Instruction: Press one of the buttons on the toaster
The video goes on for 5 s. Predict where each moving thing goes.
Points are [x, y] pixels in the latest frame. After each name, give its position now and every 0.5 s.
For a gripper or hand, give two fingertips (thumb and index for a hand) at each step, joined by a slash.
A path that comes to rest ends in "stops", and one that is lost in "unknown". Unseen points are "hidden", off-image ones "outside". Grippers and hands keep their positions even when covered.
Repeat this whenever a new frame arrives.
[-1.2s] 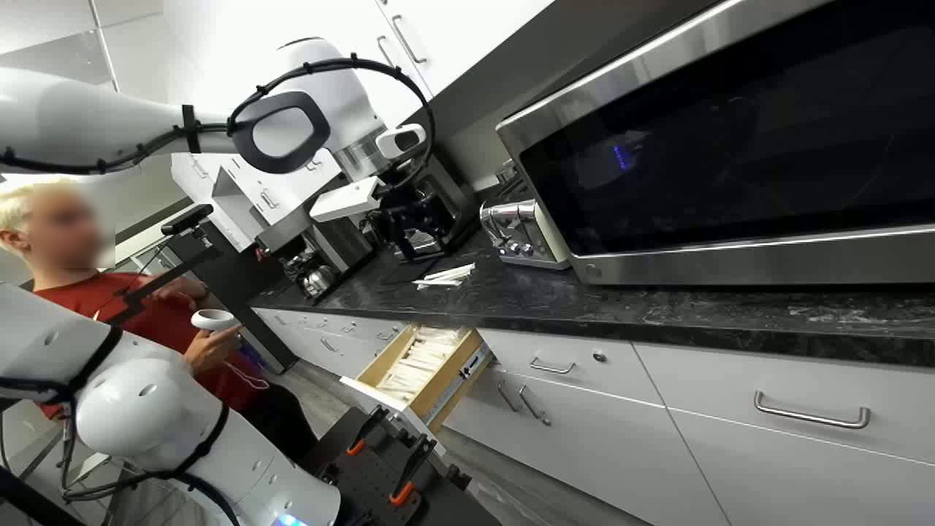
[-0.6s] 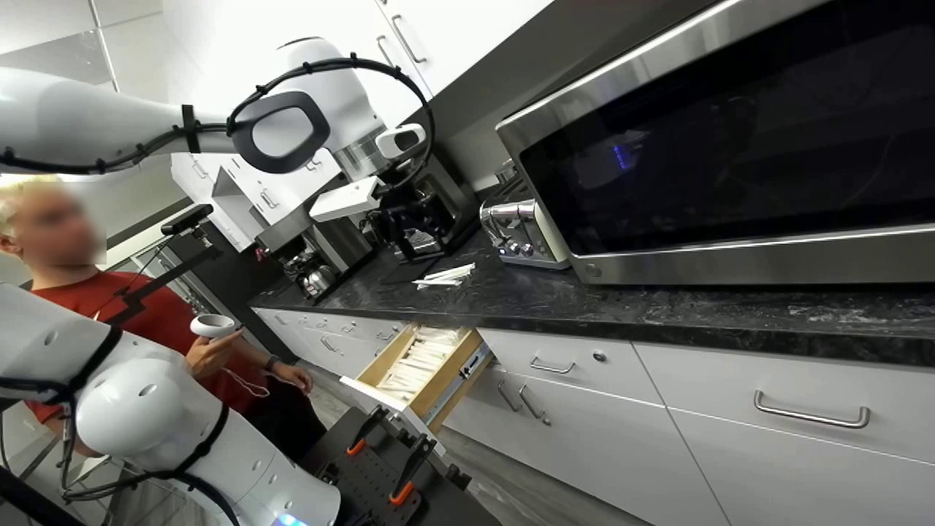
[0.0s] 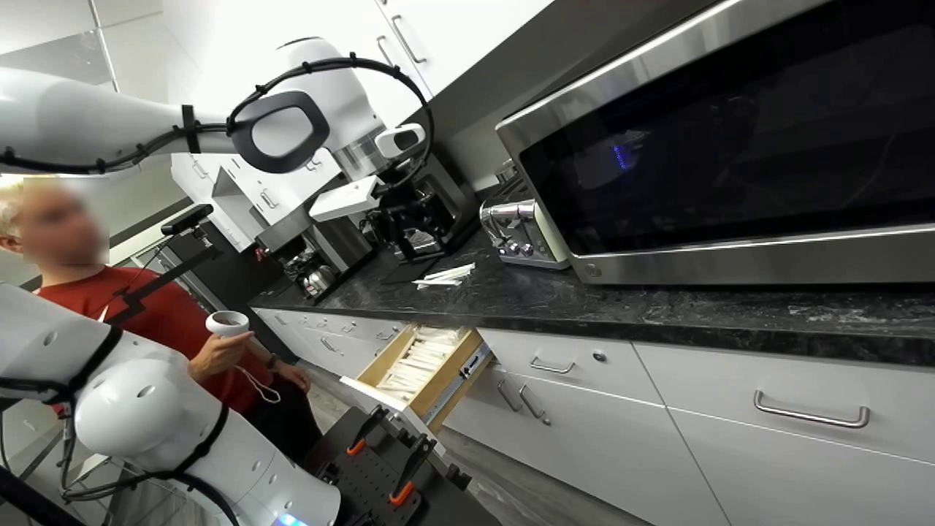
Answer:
human hand on the left: [222, 335]/[253, 333] [227, 327]/[257, 324] [231, 319]/[261, 315] [237, 317]/[266, 314] [248, 336]/[271, 342] [271, 363]/[285, 367] [243, 363]/[260, 364] [216, 353]/[236, 352] [228, 363]/[247, 361] [238, 355]/[257, 352] [250, 324]/[269, 321]
human hand on the right: [298, 374]/[308, 392] [300, 372]/[309, 391] [301, 371]/[309, 389] [302, 370]/[310, 389] [302, 370]/[310, 389] [302, 370]/[310, 387] [302, 370]/[310, 387] [302, 370]/[310, 387] [302, 370]/[310, 387] [309, 363]/[317, 380] [326, 349]/[335, 365]
gripper: [452, 253]/[415, 258] [443, 260]/[416, 259] [420, 270]/[399, 270] [410, 262]/[389, 266] [407, 254]/[391, 256] [410, 228]/[407, 229] [450, 239]/[450, 240] [457, 246]/[457, 247] [466, 251]/[465, 251] [485, 252]/[484, 252] [489, 253]/[488, 253]

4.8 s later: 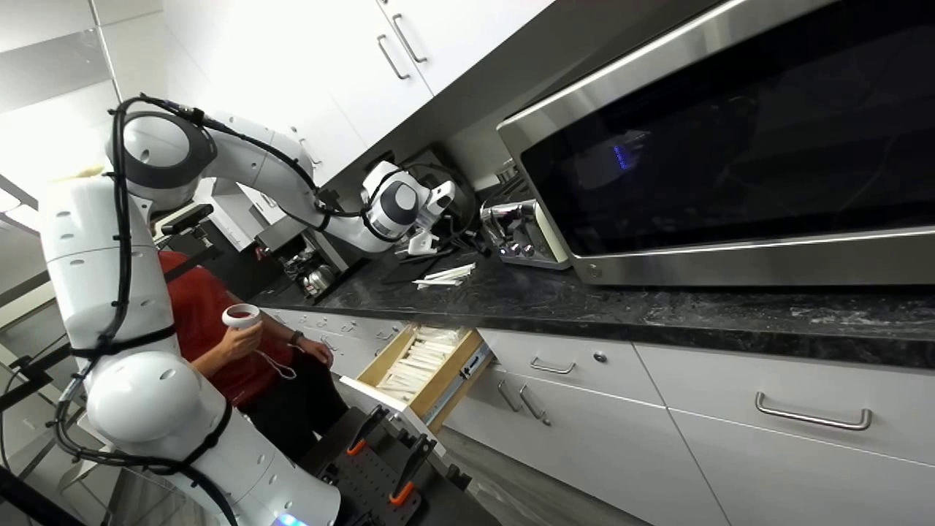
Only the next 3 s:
human hand on the left: [241, 329]/[262, 324] [264, 316]/[281, 315] [268, 321]/[285, 318] [270, 326]/[286, 323] [266, 327]/[282, 323] [262, 326]/[278, 322] [233, 309]/[251, 307]

